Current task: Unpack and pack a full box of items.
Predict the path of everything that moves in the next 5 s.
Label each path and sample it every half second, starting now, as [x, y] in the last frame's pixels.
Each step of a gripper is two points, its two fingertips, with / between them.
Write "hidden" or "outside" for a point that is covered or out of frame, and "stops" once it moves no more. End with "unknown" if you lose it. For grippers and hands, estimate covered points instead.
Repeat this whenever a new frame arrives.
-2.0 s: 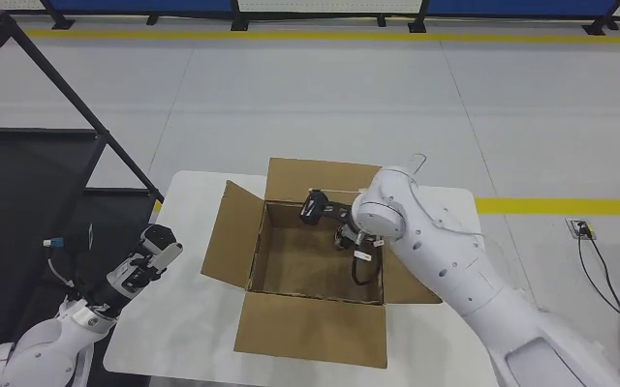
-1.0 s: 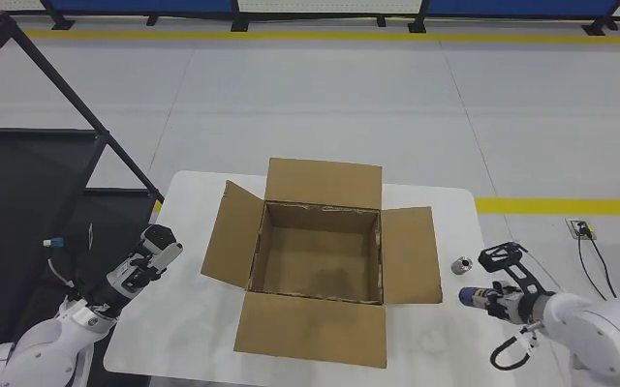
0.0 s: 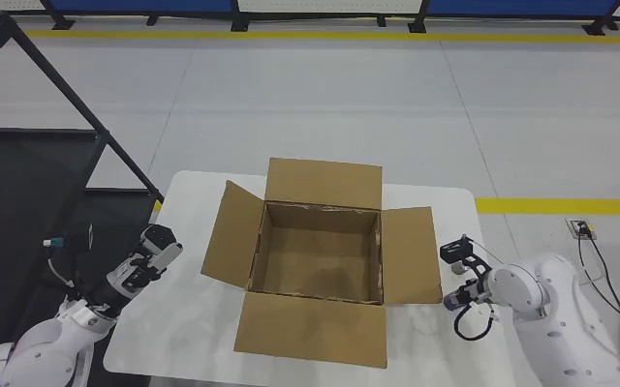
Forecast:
cardboard box: [318, 257] [318, 257] [318, 257] [318, 257] [318, 257] [318, 257] [318, 257] [310, 261] [308, 259] stops
robot's left gripper: [167, 229]/[180, 248] [167, 229]/[180, 248] [167, 229]/[180, 248] [167, 229]/[180, 248] [122, 221]/[132, 232] [57, 227]/[56, 232] [43, 227]/[40, 231] [31, 234]/[25, 238] [37, 234]/[30, 239] [117, 244]/[138, 273] [165, 257]/[199, 291]
robot's right gripper: [451, 300]/[472, 292] [441, 297]/[484, 282] [425, 292]/[459, 269] [440, 260]/[464, 250] [446, 259]/[461, 245] [432, 248]/[437, 248] [416, 242]/[418, 243] [407, 240]/[407, 240] [403, 233]/[403, 233] [403, 232]/[406, 236] [420, 238]/[424, 241]

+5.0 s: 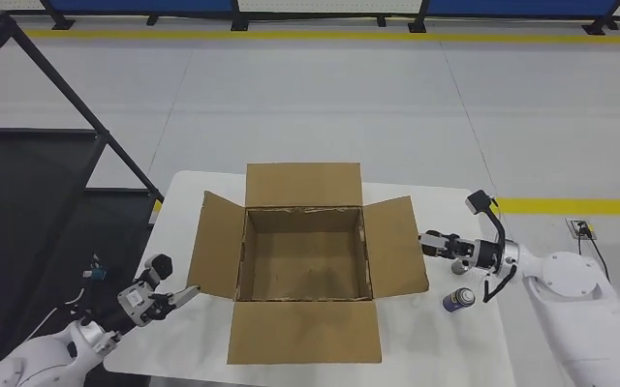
blue spray can: [459, 299] [459, 299] [459, 299] [459, 299] [459, 299] [463, 279] [468, 253] hidden hidden hidden hidden
robot's left gripper: [165, 257]/[199, 291] [165, 245]/[205, 273] [138, 234]/[173, 260] [131, 232]/[158, 256] stops
robot's right gripper: [420, 238]/[424, 241] [424, 246]/[428, 244] [460, 269]/[491, 258] [456, 274]/[491, 261] [454, 315]/[493, 291] [453, 302]/[470, 291] [463, 258]/[474, 250] [331, 243]/[342, 231] [287, 253]/[296, 242] [280, 260]/[304, 234] [268, 264]/[303, 224]

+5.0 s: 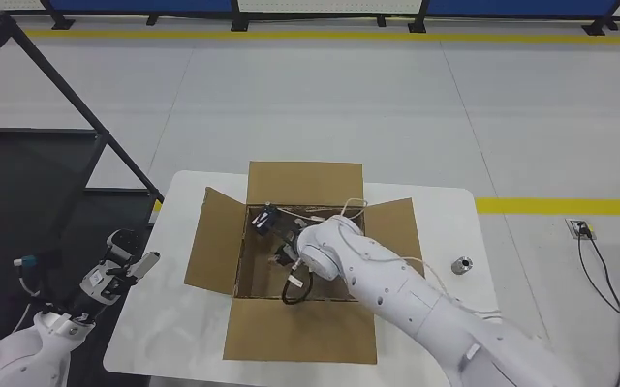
silver metal cylinder: [462, 265] [462, 265] [462, 265] [462, 265] [462, 264] [459, 252] [419, 234] [325, 253] [318, 261] stops
robot's right gripper: [268, 264]/[303, 224] [322, 247]/[368, 203] [465, 239]/[516, 223] [458, 272]/[497, 254] [447, 275]/[479, 257] [464, 241]/[471, 238] [409, 227]/[418, 220] [318, 254]/[324, 245] [313, 262]/[319, 254] [307, 266]/[326, 244] [309, 267]/[336, 232]

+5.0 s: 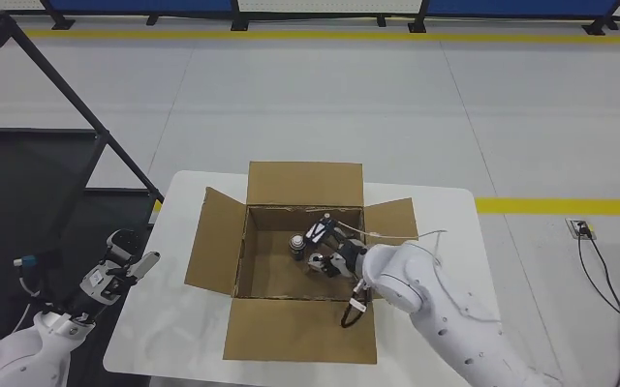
robot's left gripper: [131, 232]/[158, 256] [131, 232]/[158, 256] [187, 255]/[210, 294] [221, 261]/[240, 313] [247, 260]/[269, 314] [265, 261]/[288, 313] [269, 263]/[291, 312] [269, 265]/[291, 313] [271, 264]/[293, 311] [248, 243]/[267, 297] [113, 229]/[141, 241]
robot's right gripper: [309, 267]/[336, 232] [333, 268]/[376, 220] [389, 227]/[431, 200] [421, 220]/[437, 216] [406, 235]/[417, 231] [374, 243]/[370, 232] [334, 234]/[340, 229] [321, 237]/[335, 230] [322, 234]/[334, 225] [327, 231]/[336, 220] [326, 250]/[338, 224]

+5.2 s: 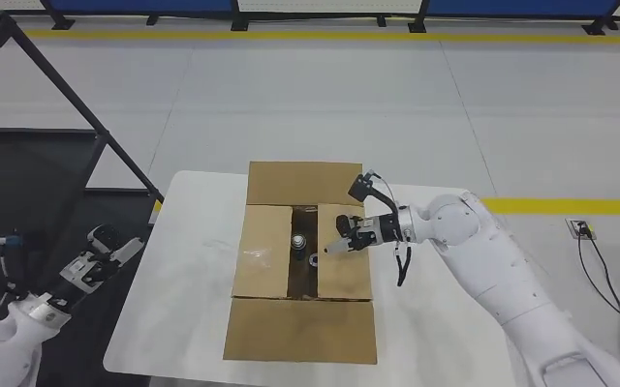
robot's left gripper: [112, 230]/[142, 242] [155, 248]/[196, 259] [165, 249]/[208, 264] [190, 237]/[233, 255] [173, 228]/[217, 243] [150, 220]/[199, 232] [162, 212]/[211, 225] [156, 202]/[208, 211] [143, 212]/[197, 221] [158, 205]/[210, 219] [147, 212]/[198, 224]
robot's right gripper: [326, 251]/[339, 225] [327, 250]/[339, 223] [331, 257]/[342, 227] [334, 259]/[346, 229] [336, 256]/[347, 228] [336, 252]/[346, 225] [341, 252]/[351, 226] [343, 254]/[353, 228] [345, 252]/[354, 226] [346, 252]/[354, 227] [352, 254]/[360, 229]

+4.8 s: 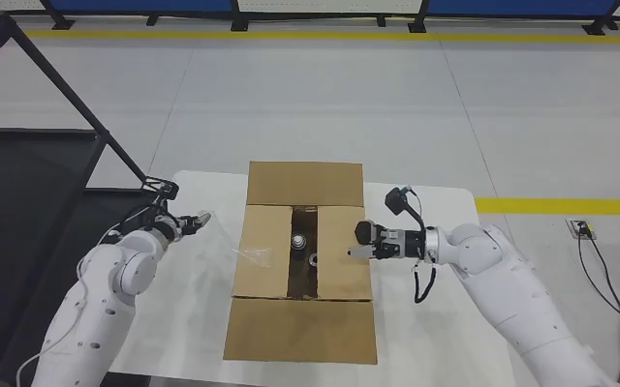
clear tape strip: [236, 245] [238, 252] [238, 252] [238, 252] [238, 252] [238, 252] [237, 252] [233, 256] [230, 267] [230, 268] [223, 256]
robot's left gripper: [161, 205]/[212, 216] [125, 215]/[179, 230] [121, 228]/[167, 243] [150, 269]/[191, 290] [168, 254]/[206, 267] [184, 242]/[215, 259] [203, 243]/[216, 255] [202, 257]/[203, 257] [193, 283]/[193, 283] [193, 284]/[193, 285] [183, 260]/[183, 260]
robot's right gripper: [350, 254]/[358, 229] [349, 253]/[356, 227] [348, 244]/[353, 219] [343, 237]/[349, 212] [341, 238]/[348, 213] [347, 235]/[353, 212] [349, 231]/[354, 208] [347, 229]/[351, 206] [344, 227]/[347, 205] [349, 227]/[351, 207] [353, 228]/[354, 210]

